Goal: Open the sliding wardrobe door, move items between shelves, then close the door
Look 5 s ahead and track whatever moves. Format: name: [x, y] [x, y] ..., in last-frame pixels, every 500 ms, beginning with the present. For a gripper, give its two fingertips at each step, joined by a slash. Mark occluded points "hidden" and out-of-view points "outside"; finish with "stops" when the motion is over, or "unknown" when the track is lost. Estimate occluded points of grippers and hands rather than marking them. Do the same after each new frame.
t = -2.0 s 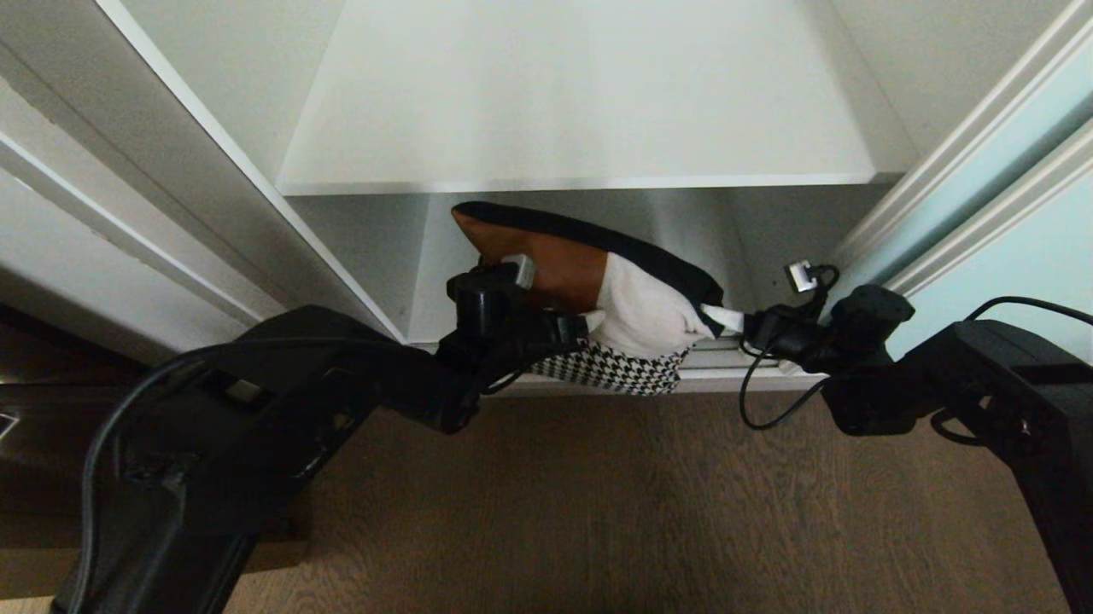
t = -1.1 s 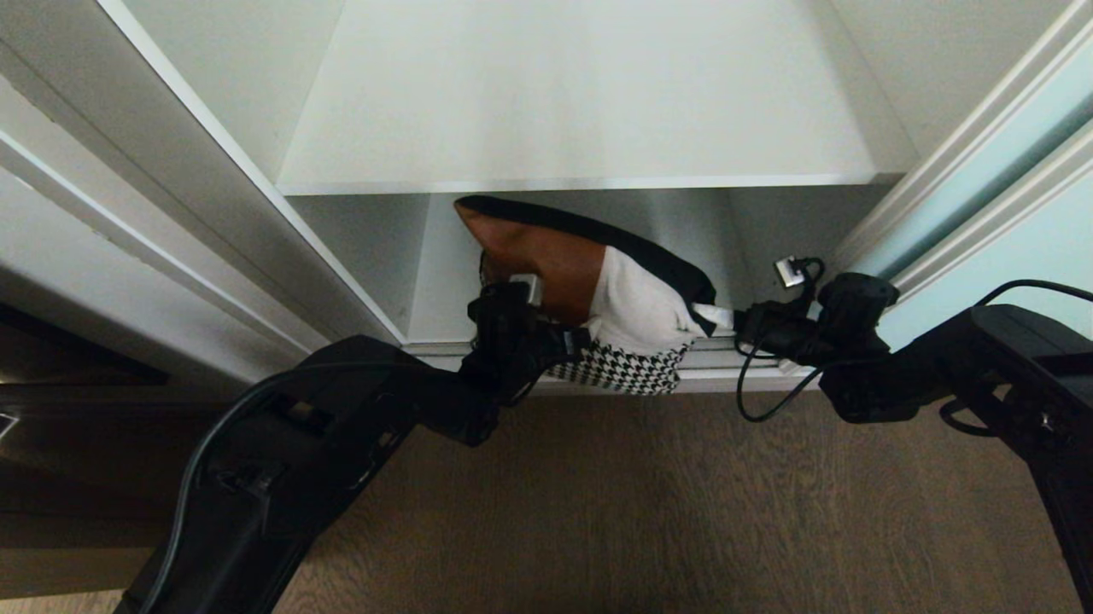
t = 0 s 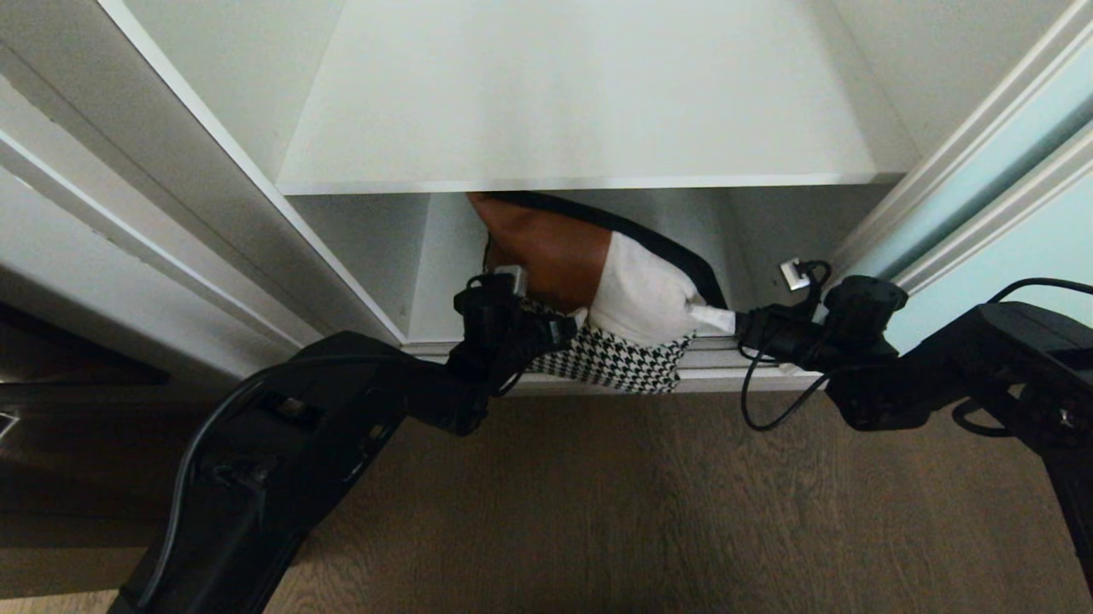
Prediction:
houndstooth patchwork cushion: [598, 292] [599, 292] [599, 290] [602, 252] stops
robot's left gripper: [529, 304]/[581, 306] [523, 302]/[575, 304] [522, 307]/[574, 309] [519, 311]/[570, 313] [515, 320]/[567, 321] [528, 369]/[583, 369] [495, 373]/[550, 366] [491, 374]/[514, 371] [480, 371]/[481, 371] stops
robot's right gripper: [694, 306]/[702, 312] [702, 315]/[712, 322] [704, 324]/[716, 331] [717, 324]/[728, 333] [721, 355]/[730, 358] [722, 377]/[723, 377] [691, 396]/[691, 396] [665, 402]/[666, 402] [665, 403]/[666, 403] [669, 396]/[670, 396] [670, 366]/[670, 366]

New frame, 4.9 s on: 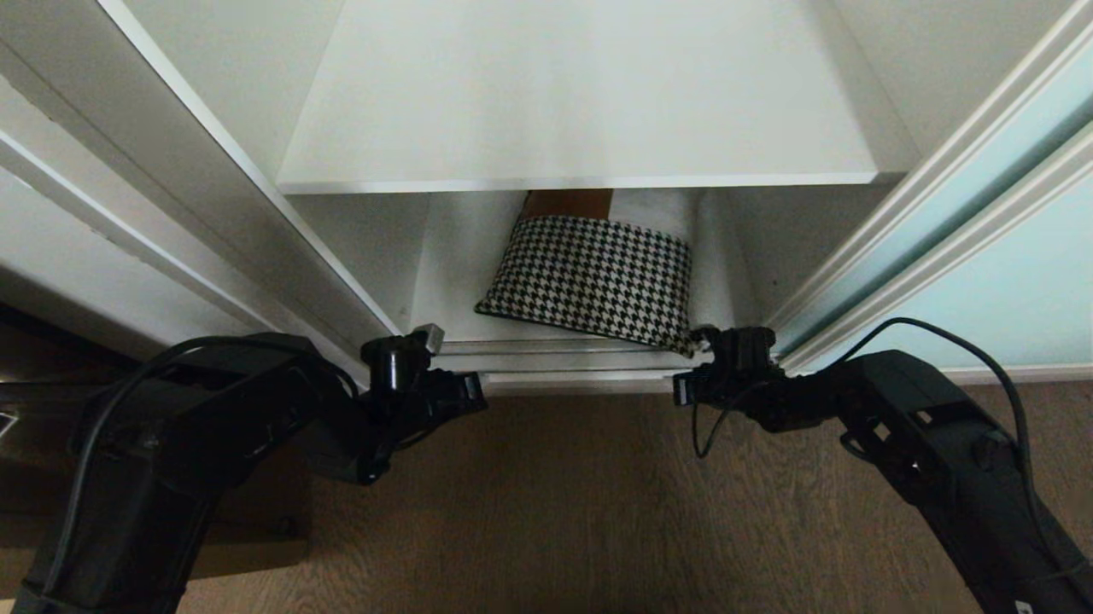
light blue sliding wardrobe door: [999, 281] [999, 281] [999, 281] [999, 281] [999, 281] [999, 281] [999, 281] [999, 285] [1001, 302] [1003, 319] [1004, 327]
robot's right gripper: [667, 376]/[668, 376] [666, 358]/[667, 357] [655, 361]/[656, 361] [642, 355]/[643, 355] [663, 346]/[663, 346] [664, 361]/[665, 361] [665, 366]/[666, 365] [667, 366]/[668, 365] [667, 368]/[668, 368] [672, 363]/[673, 363] [671, 344]/[672, 343]

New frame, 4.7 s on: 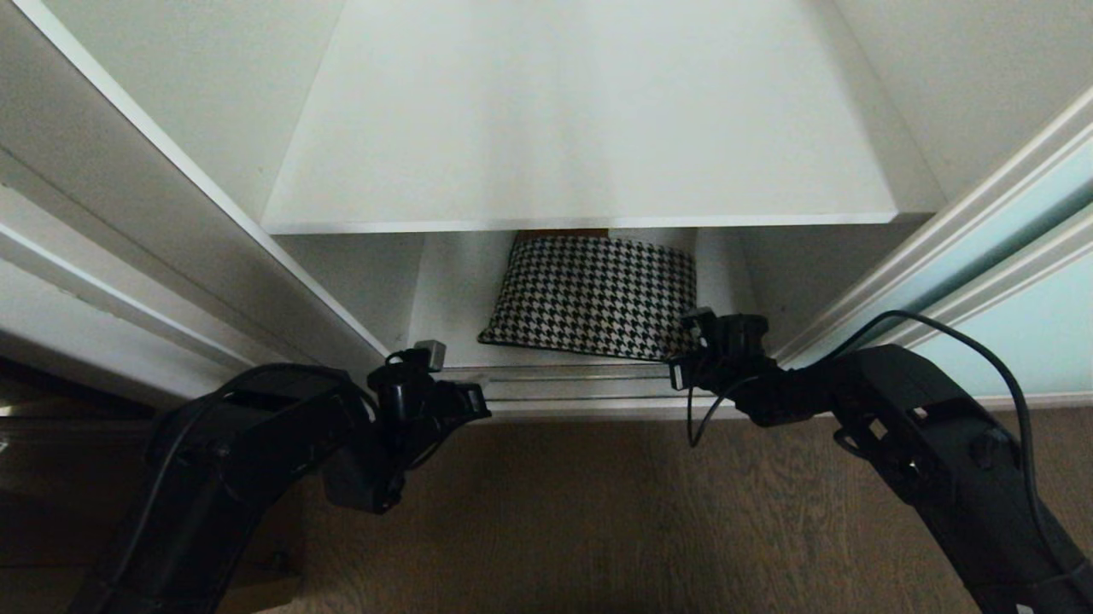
robot's left gripper: [482, 374]/[483, 374] [482, 373]/[483, 373] [486, 384]/[487, 384] [482, 367]/[483, 367] [444, 370]/[445, 370] [377, 361]/[378, 361] [228, 398]/[229, 398] [62, 464]/[64, 464] outside outside outside
robot's right gripper: [674, 353]/[675, 353] [674, 341]/[675, 341] [674, 334]/[675, 334] [668, 382]/[669, 382] [677, 416]/[678, 416] [707, 444]/[708, 444] [778, 503]/[779, 502] [844, 529]/[845, 528] [978, 545]/[979, 545] [1037, 555]/[1039, 555] [1047, 571]/[1048, 570]

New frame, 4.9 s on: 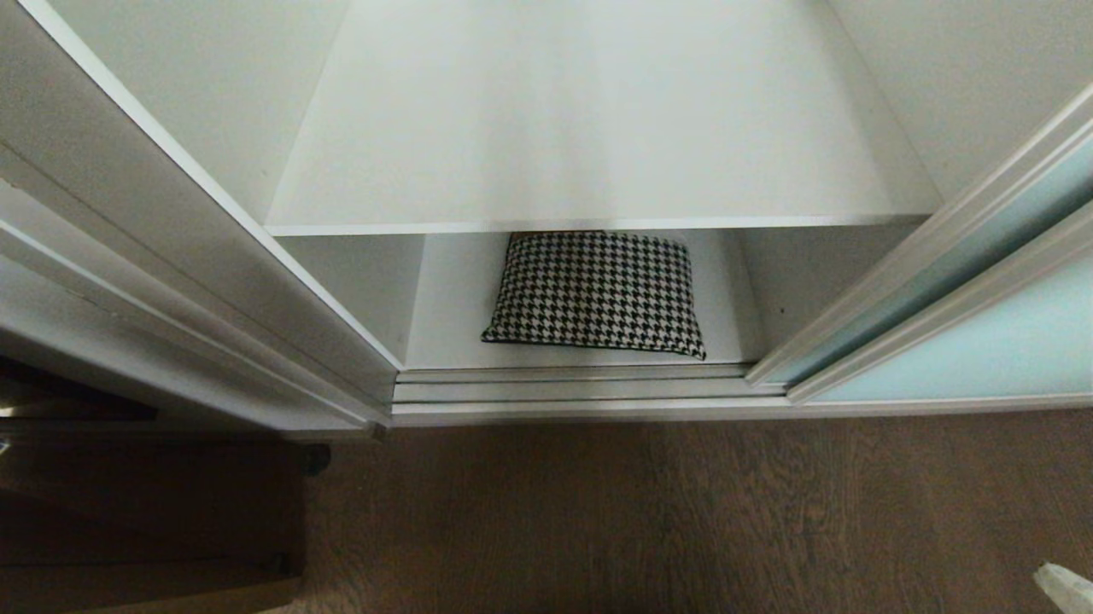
houndstooth patchwork cushion: [596, 261] [596, 261] [596, 261] [596, 261] [596, 261] [596, 261] [596, 261] [596, 259] [596, 258] [595, 248] [594, 239]
light blue sliding wardrobe door: [1004, 327] [1004, 327] [1004, 327] [1004, 327] [1004, 327] [1004, 327] [1004, 327] [1004, 325] [1004, 323] [1002, 302] [999, 281]
robot's right gripper: [1050, 563]/[1051, 563] [1046, 586]/[1048, 586] [1091, 574]/outside outside outside outside outside stops

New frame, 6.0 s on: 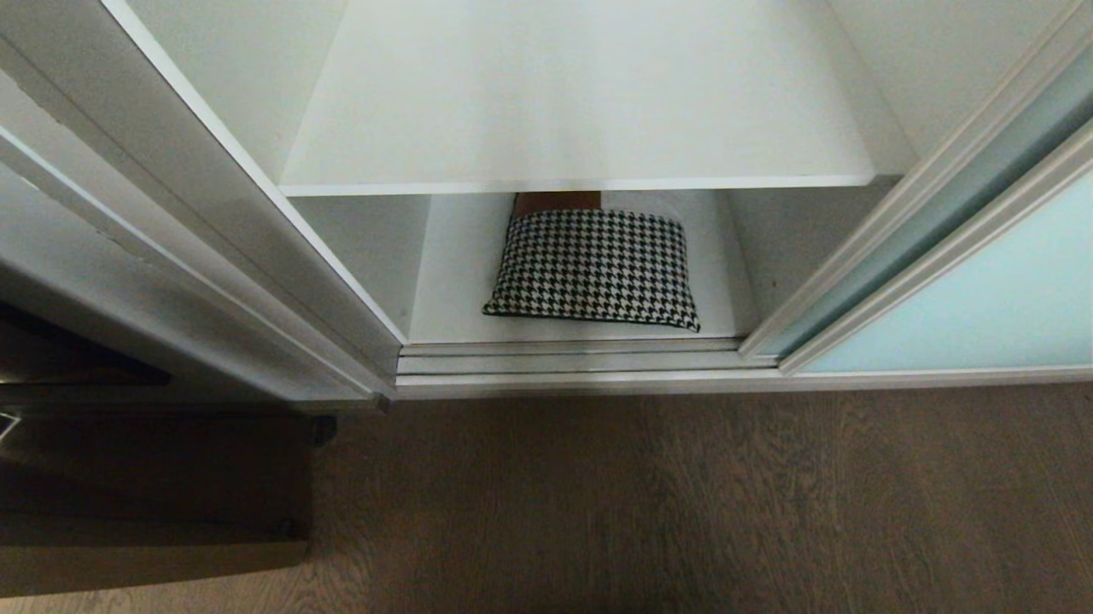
light blue sliding wardrobe door: [999, 281] [999, 281] [999, 281] [999, 281] [999, 281] [999, 281] [999, 281] [999, 281] [996, 278] [981, 262] [951, 227]
robot's right gripper: outside outside outside outside outside outside outside outside outside [1063, 154]/[1063, 156] [946, 143]/[946, 144]

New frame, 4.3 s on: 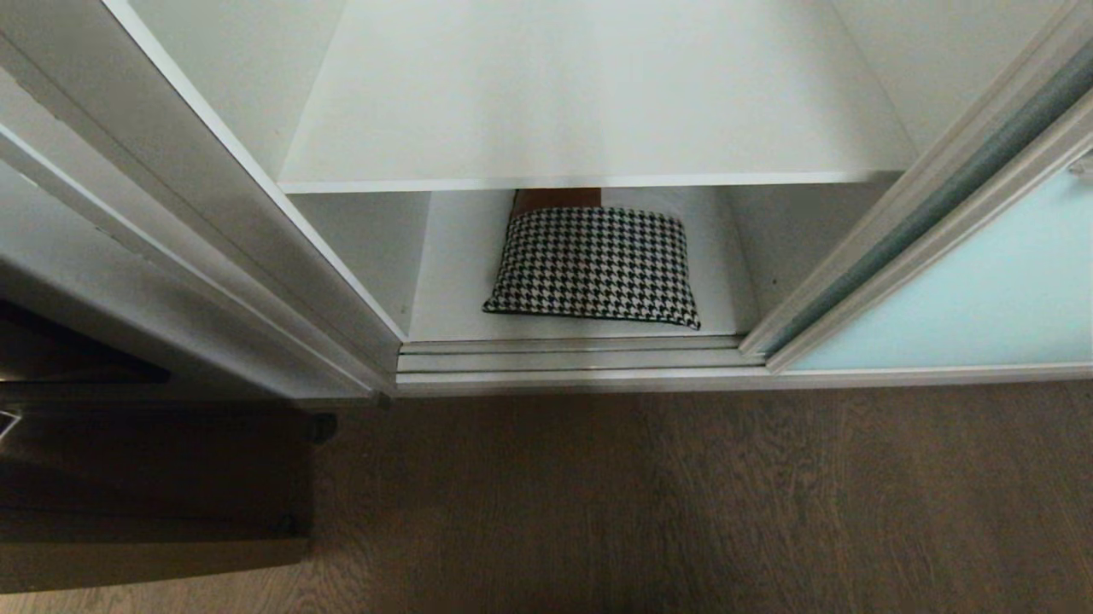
light blue sliding wardrobe door: [990, 273] [961, 239] [931, 205] [839, 184] [743, 171] [664, 162] [643, 159] [660, 161] [686, 164] [707, 165] [718, 166]
robot's right gripper: [1082, 157]/[1082, 158] [992, 147]/[992, 149] [826, 135]/[827, 136] [800, 148]/[801, 149] outside outside outside outside outside outside outside

